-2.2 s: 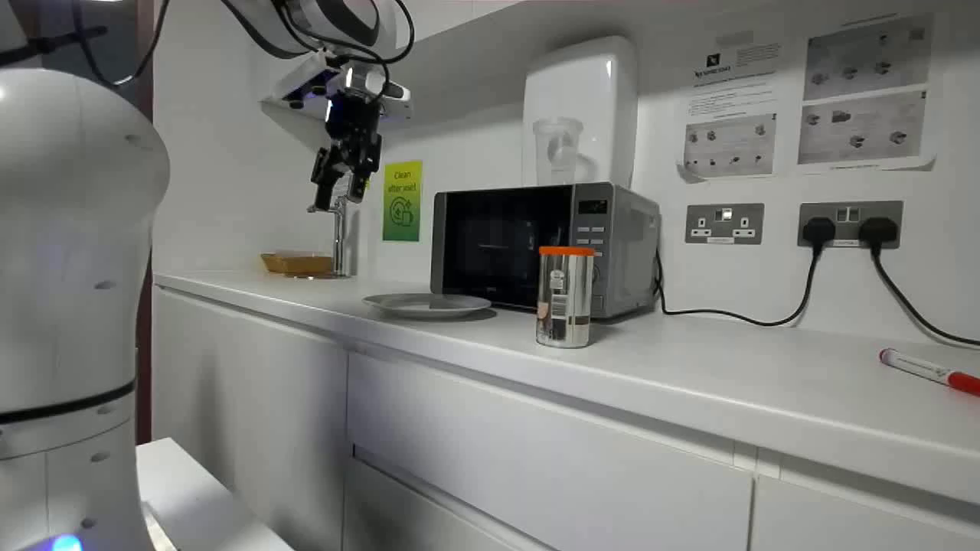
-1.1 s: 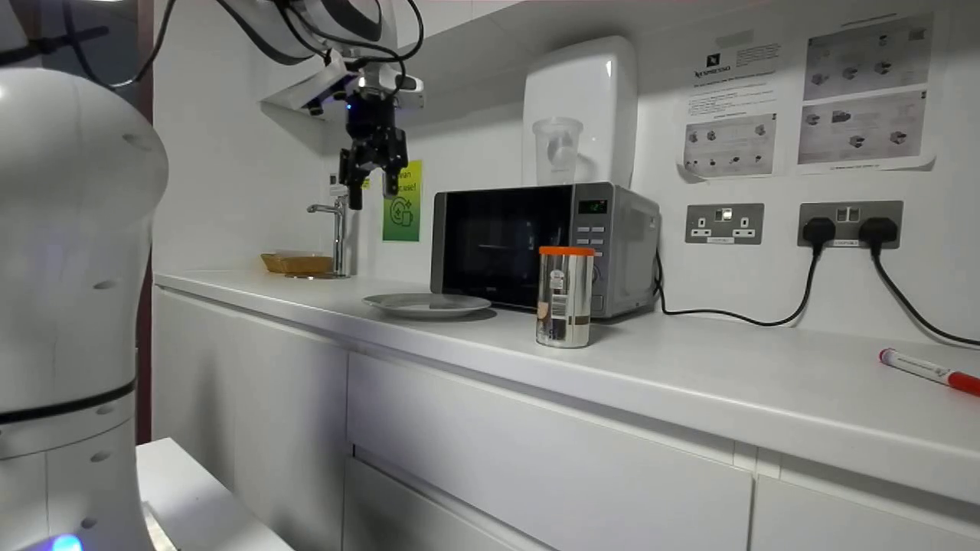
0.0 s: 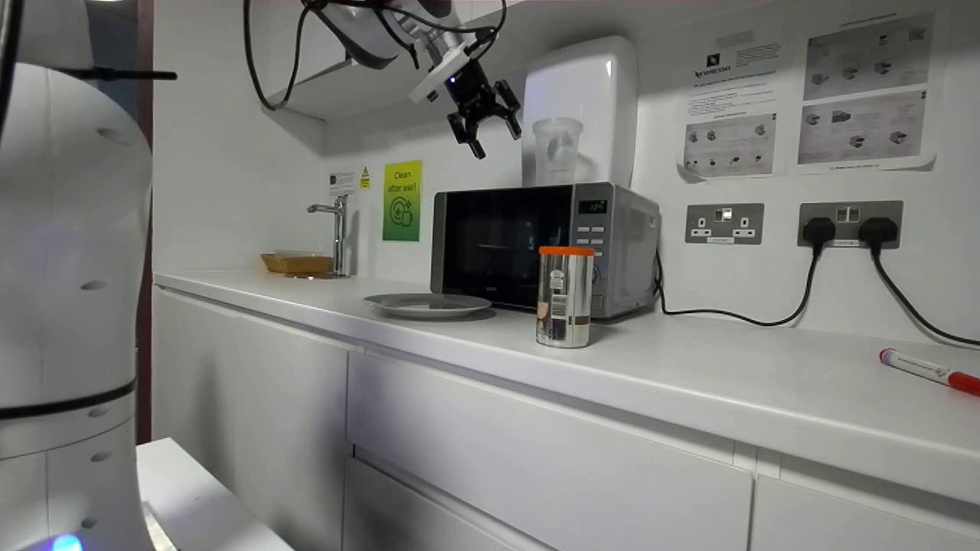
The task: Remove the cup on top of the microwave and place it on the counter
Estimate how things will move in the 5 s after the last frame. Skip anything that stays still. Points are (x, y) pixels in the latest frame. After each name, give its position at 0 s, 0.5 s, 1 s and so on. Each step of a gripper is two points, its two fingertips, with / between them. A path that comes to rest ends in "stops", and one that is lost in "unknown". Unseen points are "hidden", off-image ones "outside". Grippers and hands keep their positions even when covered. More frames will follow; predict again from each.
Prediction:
clear plastic cup: (557, 152) (557, 152) (557, 152) (557, 152) (557, 152) (555, 150) (554, 147) (558, 139) (551, 119) (533, 113) (517, 135)
gripper: (517, 140)/(484, 158) (533, 128)/(501, 148) (545, 112)/(513, 135) (550, 114)/(518, 137) (553, 126)/(520, 147) (552, 141)/(526, 157) (545, 151)/(539, 154) (545, 151)/(543, 152) (544, 129)/(542, 130) (516, 110)/(515, 111) (509, 144)/(508, 145)

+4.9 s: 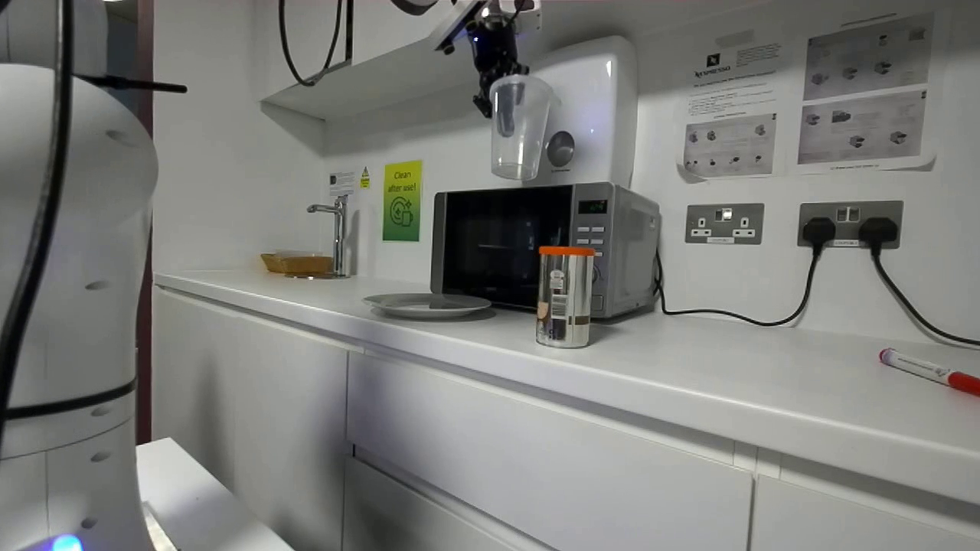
clear plastic cup: (519, 127) (505, 188) (487, 230) (476, 252) (471, 264) (466, 276) (462, 282) stops
gripper: (509, 137)/(508, 138) (498, 196)/(496, 196) (480, 234)/(479, 234) (470, 253)/(468, 253) (462, 267)/(461, 267) (459, 273)/(458, 273) (456, 276)/(454, 276) (456, 277)/(454, 277) (459, 278)/(453, 279) (472, 269)/(448, 274) (496, 196)/(466, 209)

